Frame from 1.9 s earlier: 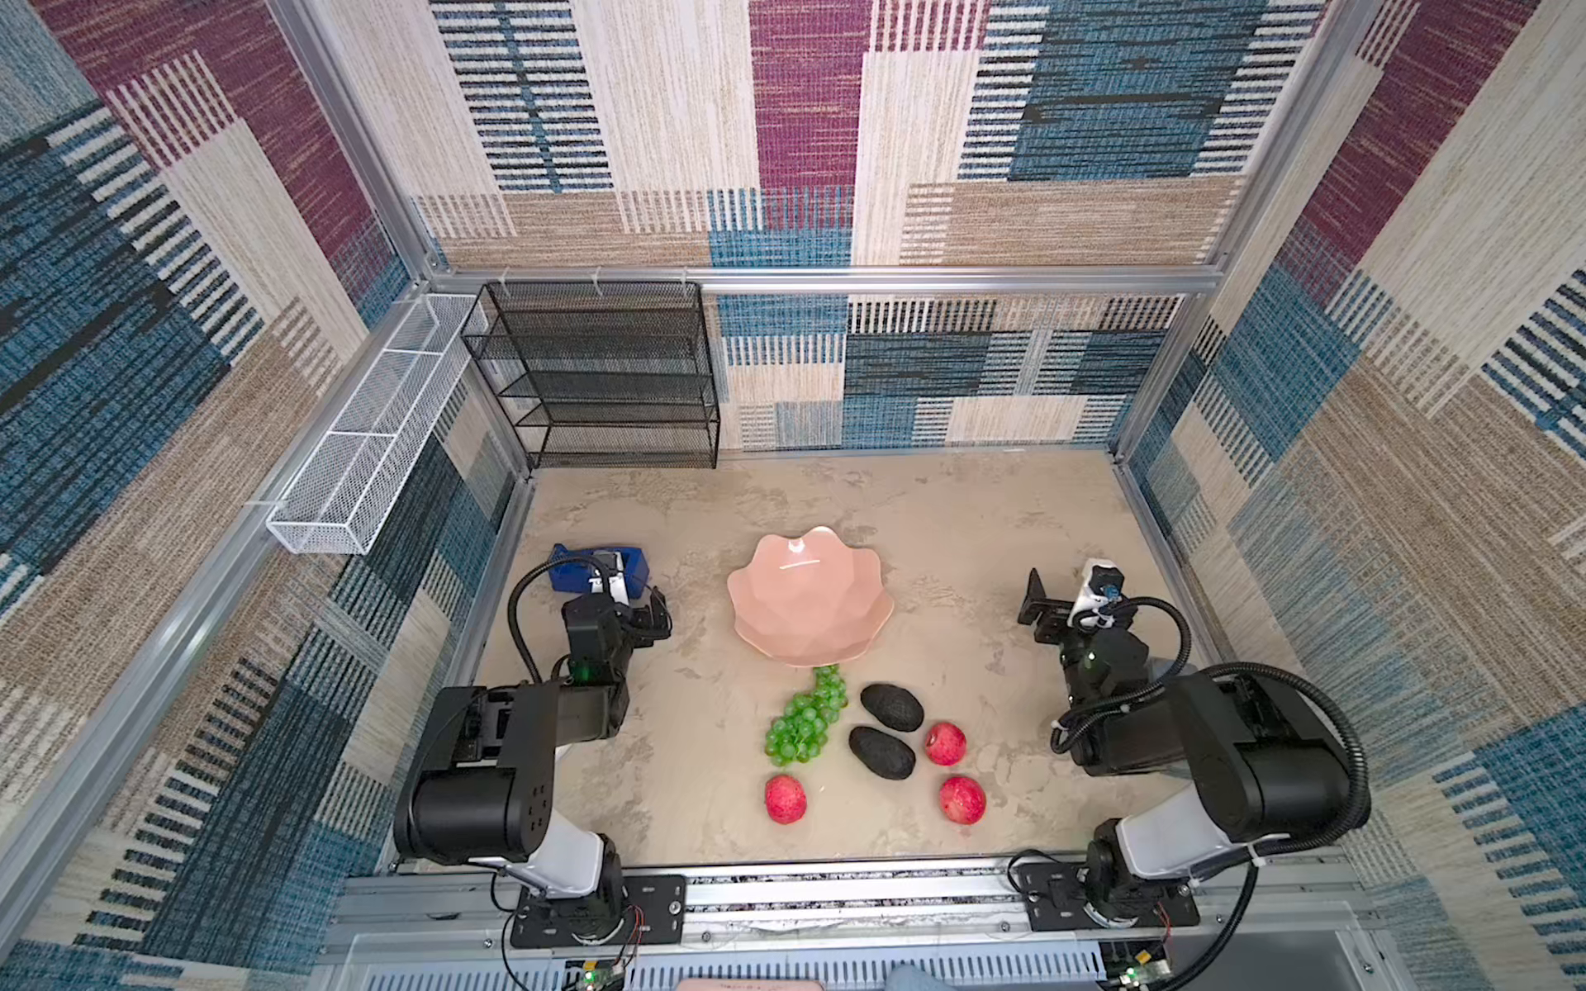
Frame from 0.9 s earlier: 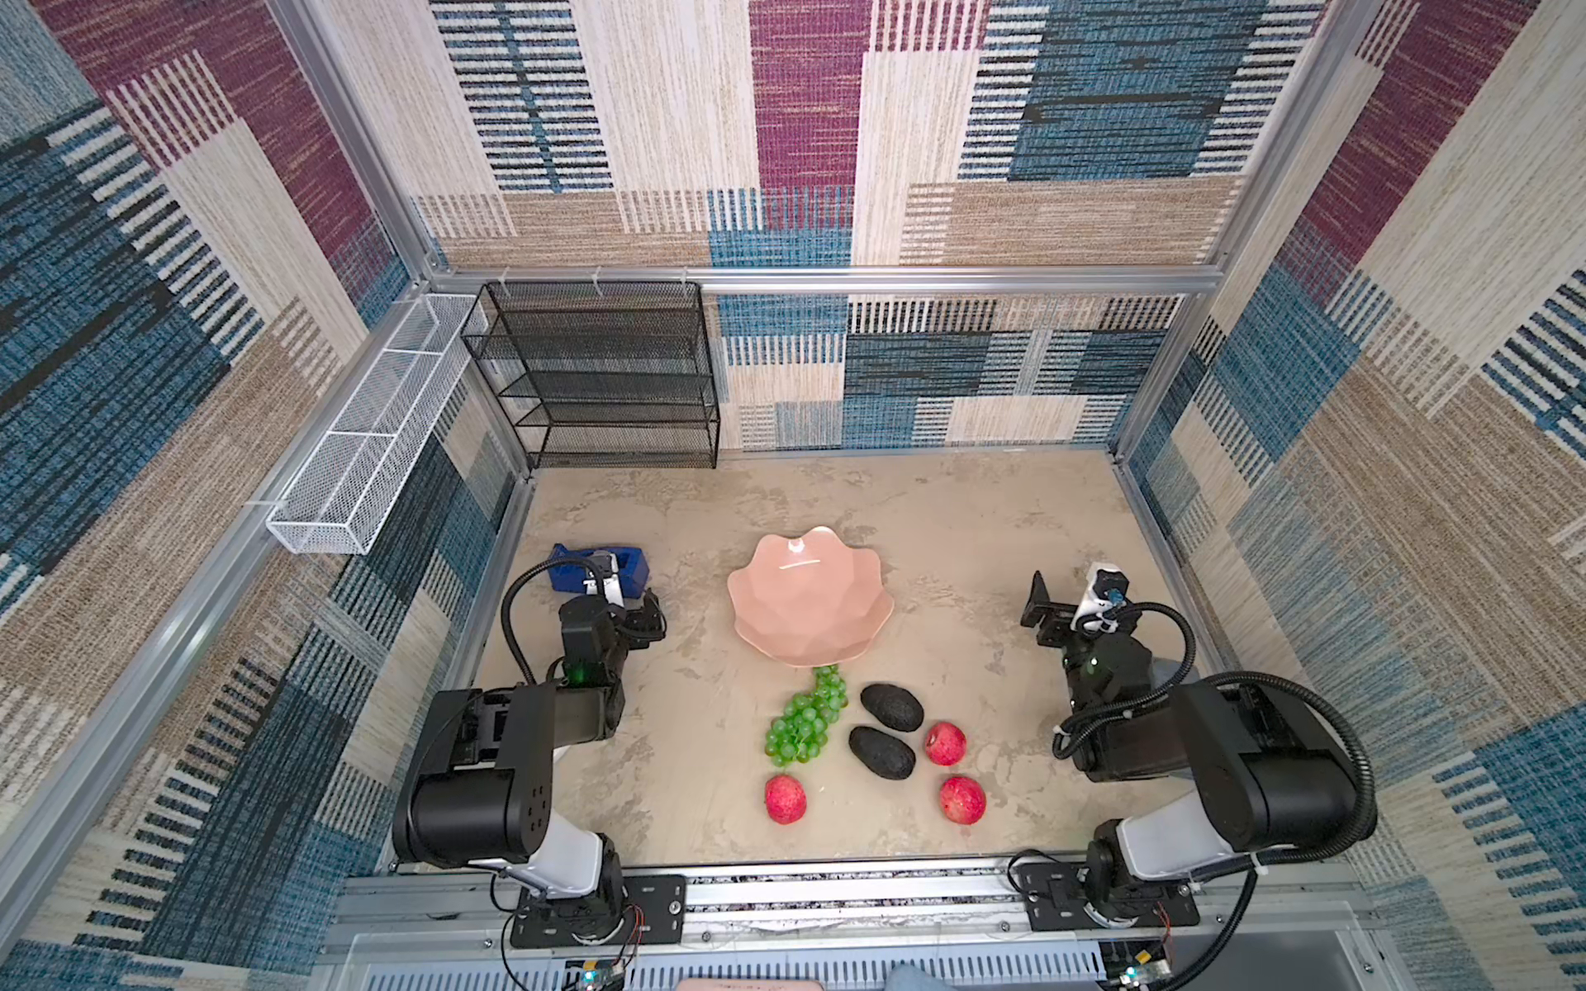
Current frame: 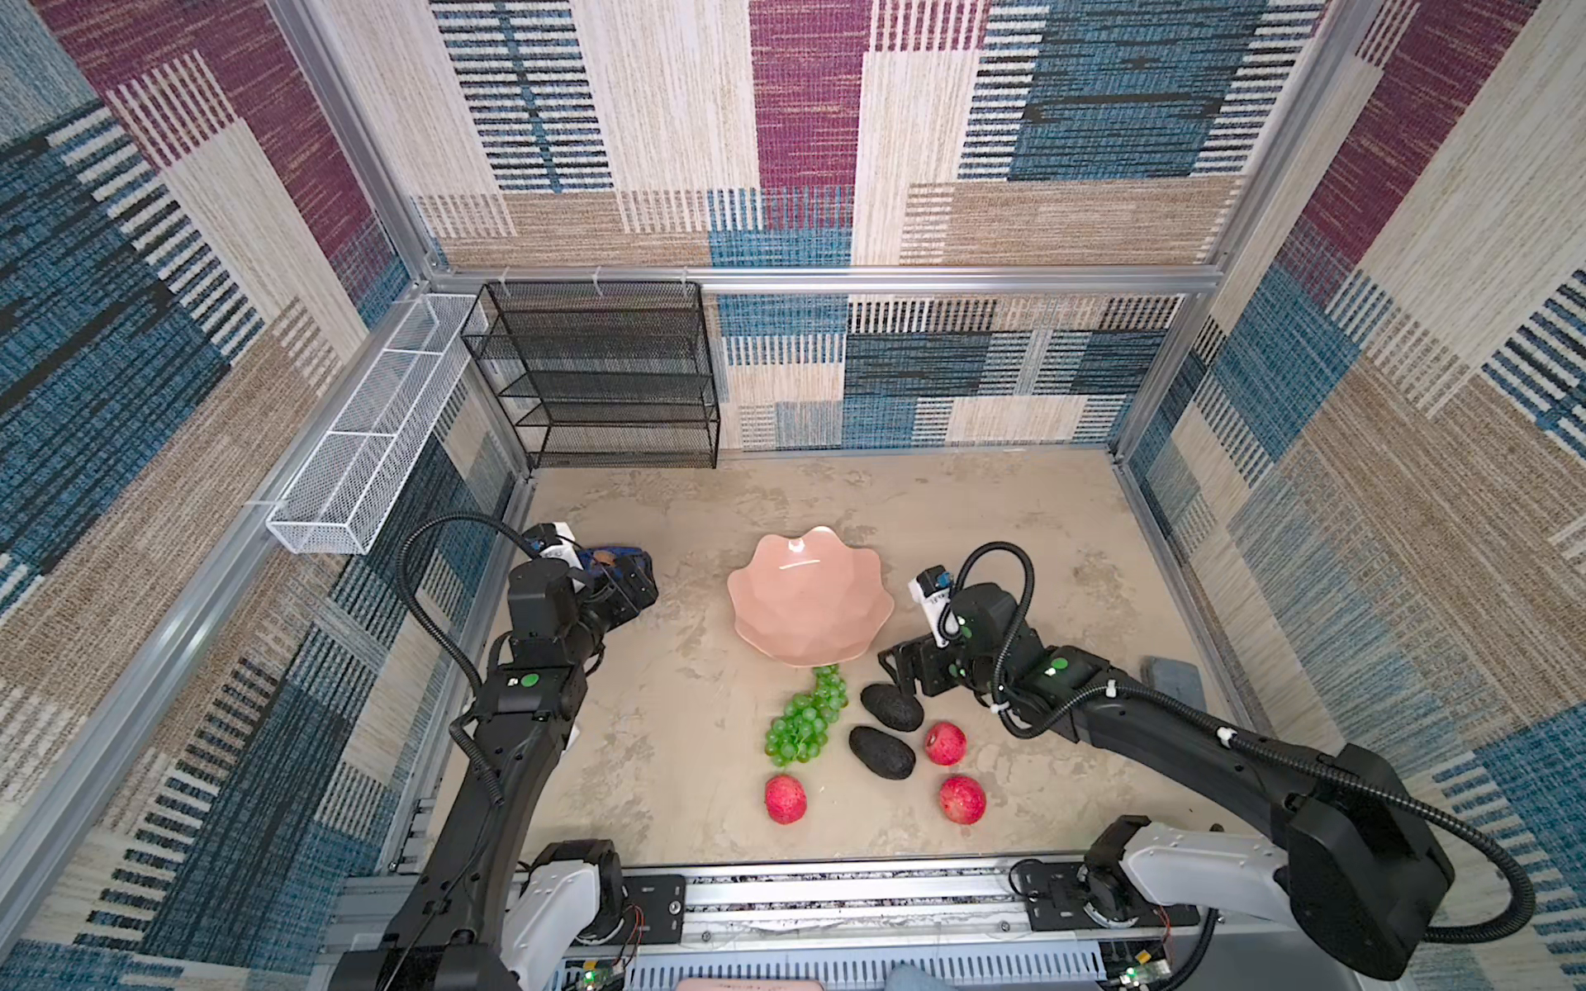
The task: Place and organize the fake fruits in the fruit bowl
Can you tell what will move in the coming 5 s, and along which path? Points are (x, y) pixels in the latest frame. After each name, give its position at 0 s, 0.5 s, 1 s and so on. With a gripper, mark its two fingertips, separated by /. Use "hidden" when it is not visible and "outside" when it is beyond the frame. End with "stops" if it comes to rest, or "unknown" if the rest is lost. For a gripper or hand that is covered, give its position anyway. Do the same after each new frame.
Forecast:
dark avocado: (892, 706) (892, 702) (888, 634) (820, 593) stops
red apple: (786, 798) (786, 798) (786, 798) (786, 798) (786, 798) (786, 798) (796, 798) (794, 750) (790, 678) (788, 634) (798, 629)
robot's left gripper: (597, 584)/(647, 557) (607, 590)/(655, 562) (607, 593)/(654, 564) (642, 644)/(678, 617) (696, 718)/(735, 699) (735, 783)/(778, 782) (769, 787)/(807, 791) (773, 781)/(799, 785) (766, 648)/(796, 652) (776, 621)/(804, 626) (765, 592)/(810, 599)
robot's right gripper: (880, 658)/(930, 639) (875, 711)/(912, 694) (891, 646)/(924, 636) (794, 586)/(822, 573) (783, 600)/(822, 584) (827, 566)/(885, 551) (844, 574)/(903, 563) (850, 574)/(910, 564) (871, 583)/(933, 574) (918, 655)/(979, 656) (925, 725)/(978, 728)

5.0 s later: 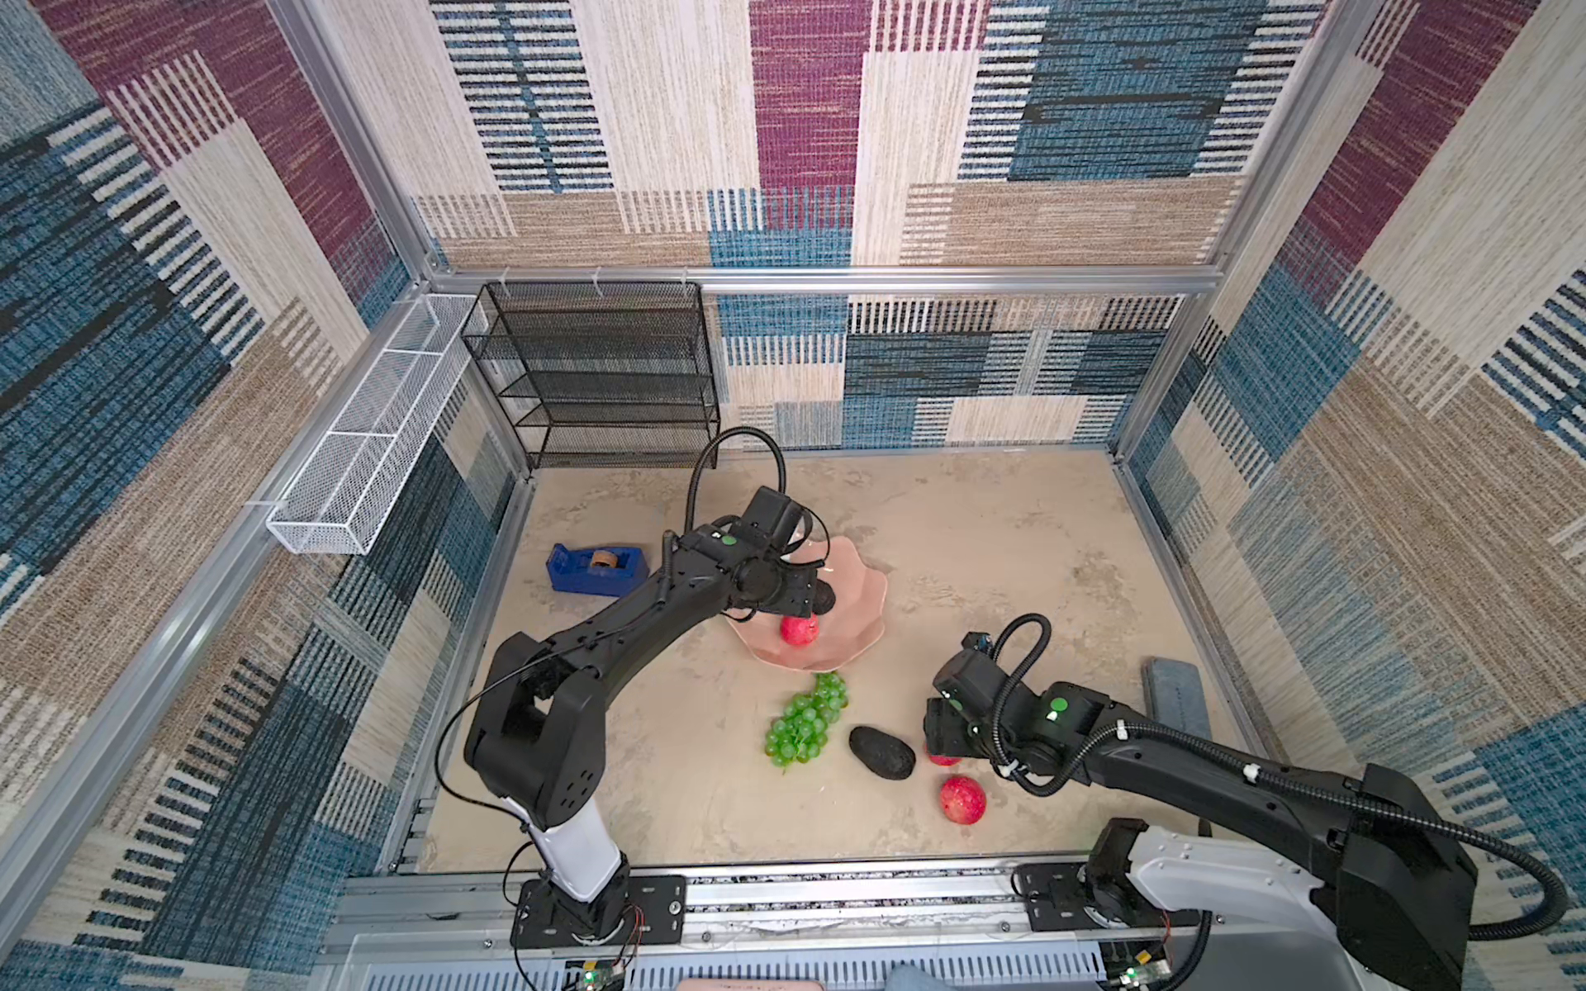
red apple: (944, 743) (944, 731) (875, 622) (841, 624) (825, 626) stops
robot's left gripper: (765, 592)/(810, 599) (701, 584)/(754, 583) (665, 633)/(716, 621) (662, 647)/(712, 638) (694, 645)/(740, 643) (799, 725)/(841, 738) (837, 759)/(889, 770) (853, 748)/(906, 757) (876, 740)/(902, 745) (855, 740)/(904, 750) (866, 764)/(903, 772)
robot's right gripper: (925, 725)/(978, 728) (929, 720)/(959, 723) (853, 606)/(882, 604) (817, 609)/(844, 605) (819, 589)/(865, 585) (909, 580)/(970, 587) (942, 583)/(1002, 594) (952, 585)/(1013, 595) stops

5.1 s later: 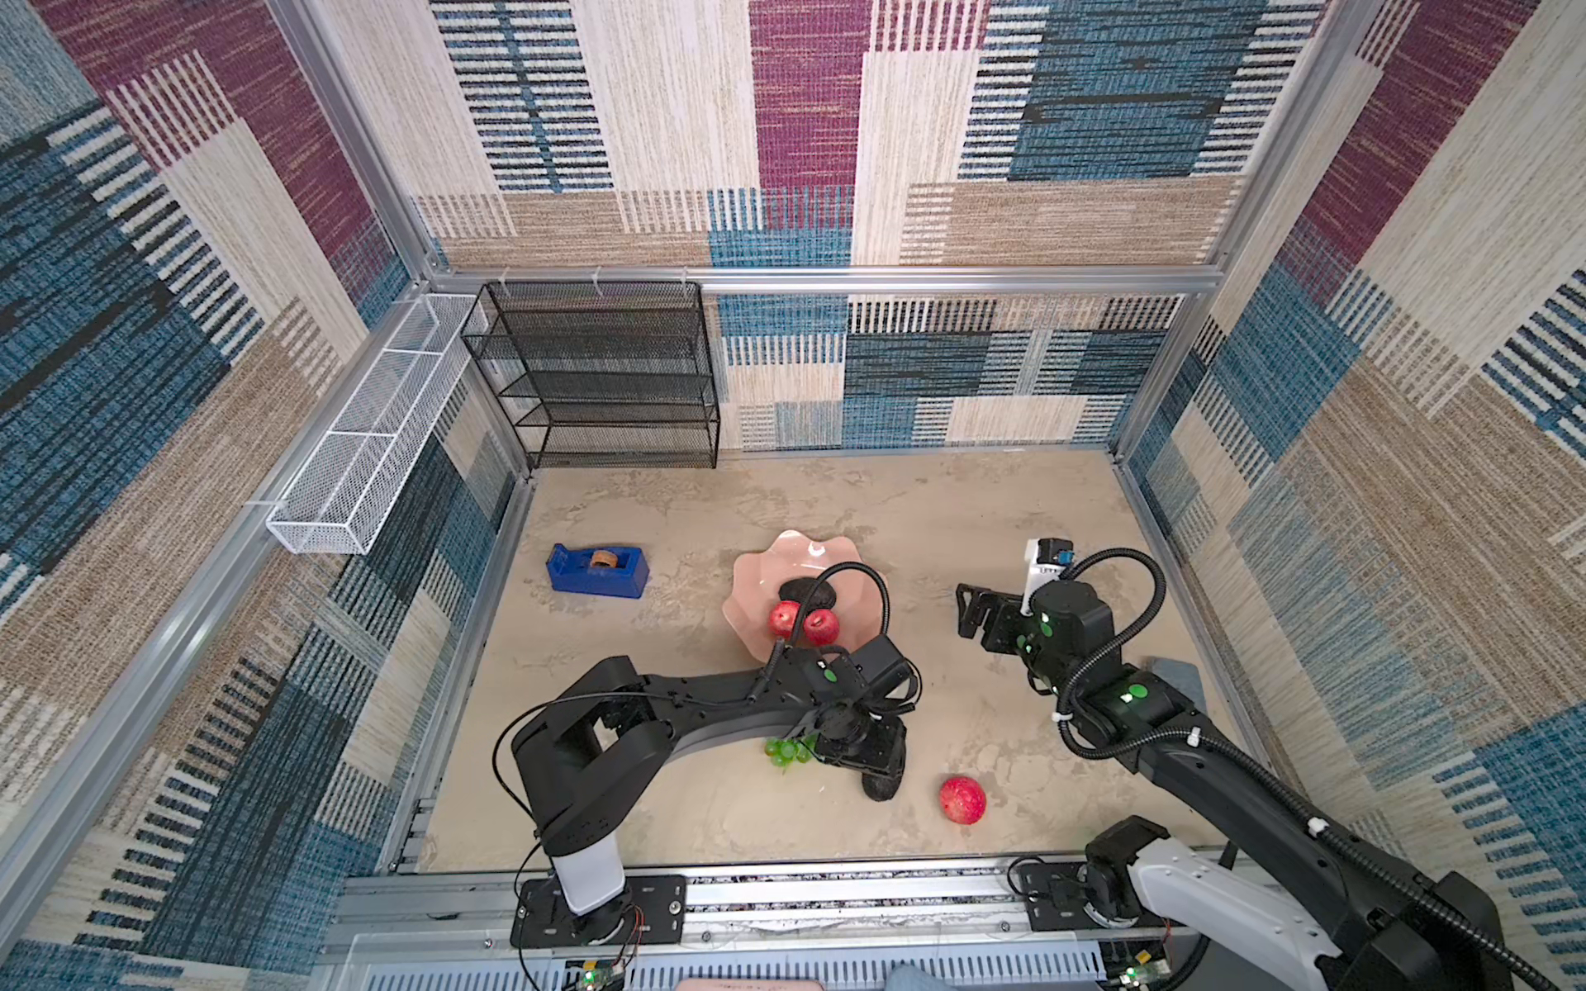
dark avocado: (885, 763) (870, 686) (843, 599) (842, 606) (830, 609) (830, 609) (830, 609) (830, 609) hidden (830, 609) (830, 609)
red apple: (786, 619) (786, 619) (783, 617) (771, 608) (761, 602) stops
red apple: (820, 627) hidden (817, 627) (801, 629) (786, 627) stops
red apple: (961, 798) (961, 798) (961, 798) (961, 798) (961, 798) hidden hidden (829, 637) (813, 640) stops
robot's left gripper: (868, 764)/(902, 771) (854, 683)/(883, 689) (835, 596)/(861, 600) (825, 596)/(864, 601) (783, 540)/(828, 543) (701, 553)/(748, 546) (684, 574)/(730, 565) (662, 631)/(710, 621) (682, 674)/(726, 665) (726, 693)/(764, 689) (773, 722)/(814, 736)
robot's right gripper: (959, 588)/(1021, 598) (959, 588)/(1021, 598) (958, 592)/(1020, 602) (951, 637)/(1008, 646) (927, 738)/(985, 743) (935, 804)/(989, 810) (904, 748)/(940, 751) (811, 631)/(843, 626) (789, 637)/(826, 629) (812, 603)/(871, 595) (873, 599)/(934, 599)

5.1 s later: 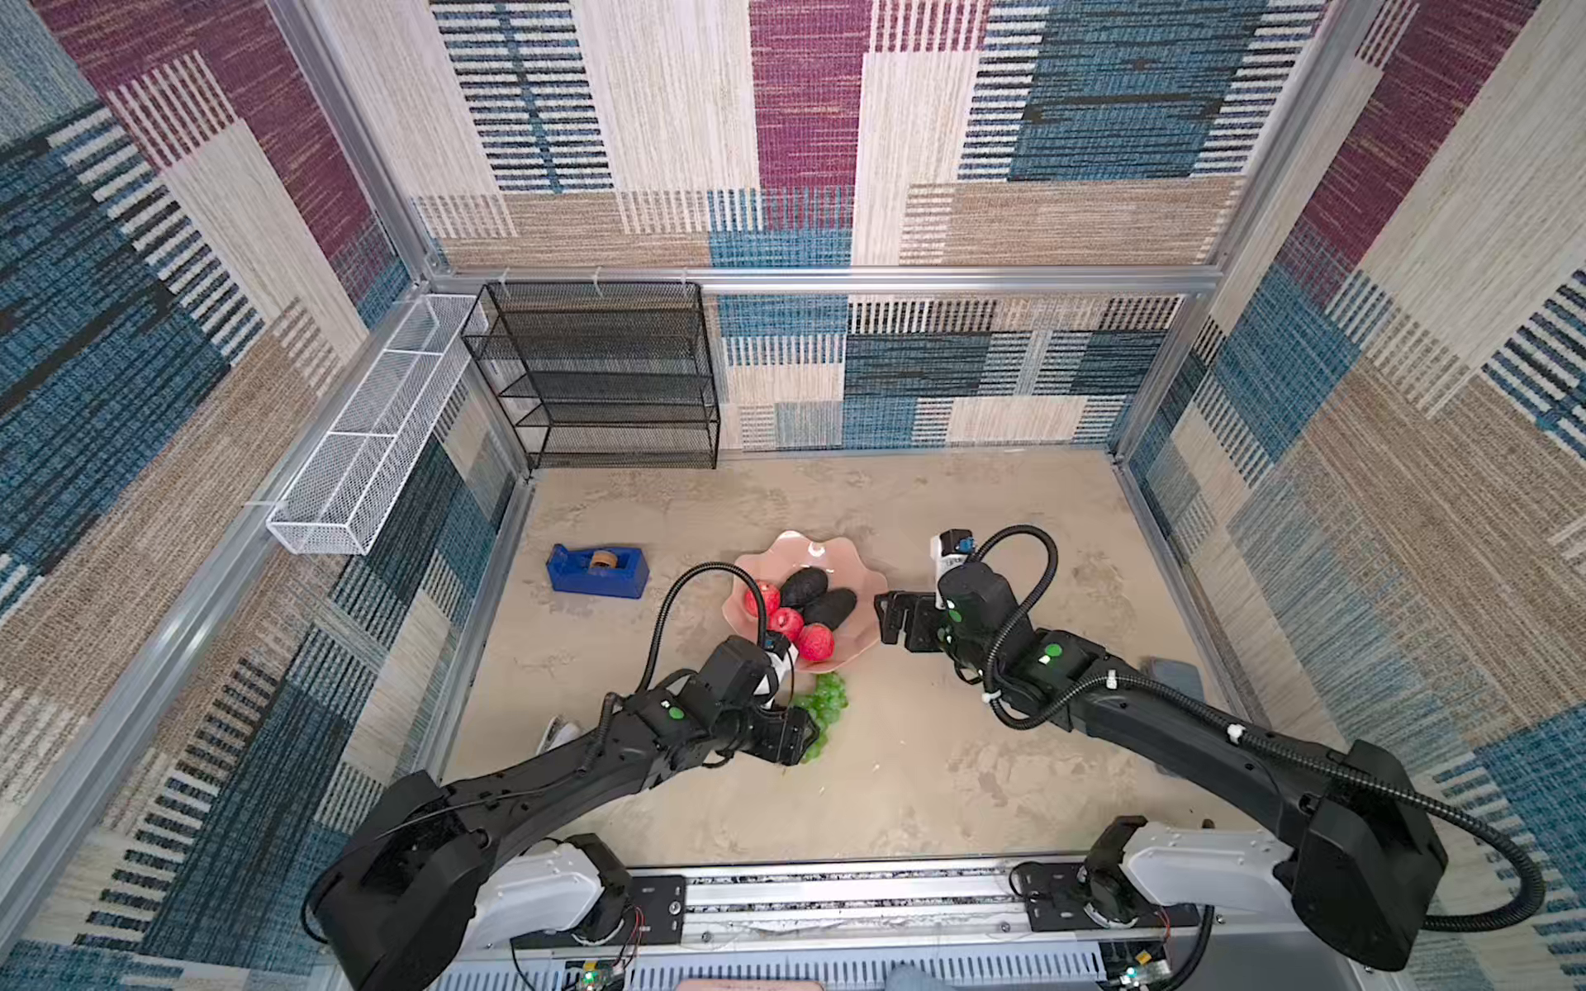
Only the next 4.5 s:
green grape bunch: (805, 721) (810, 721) (808, 728) (801, 665) (804, 596) (798, 608) stops
robot's left gripper: (776, 720)/(818, 734) (795, 714)/(831, 726) (808, 724)/(822, 730) (801, 643)/(822, 655) (803, 582)/(830, 592) (792, 574)/(845, 593) (705, 545)/(771, 560) (582, 643)/(651, 636) (584, 605)/(647, 597) (582, 602)/(644, 593)
robot's right gripper: (876, 600)/(937, 601) (892, 602)/(953, 605) (903, 596)/(964, 601) (903, 594)/(965, 599) (914, 597)/(975, 603) (915, 596)/(977, 602) (923, 582)/(986, 586) (1022, 581)/(1091, 598) (1038, 577)/(1107, 589) (1027, 575)/(1093, 579)

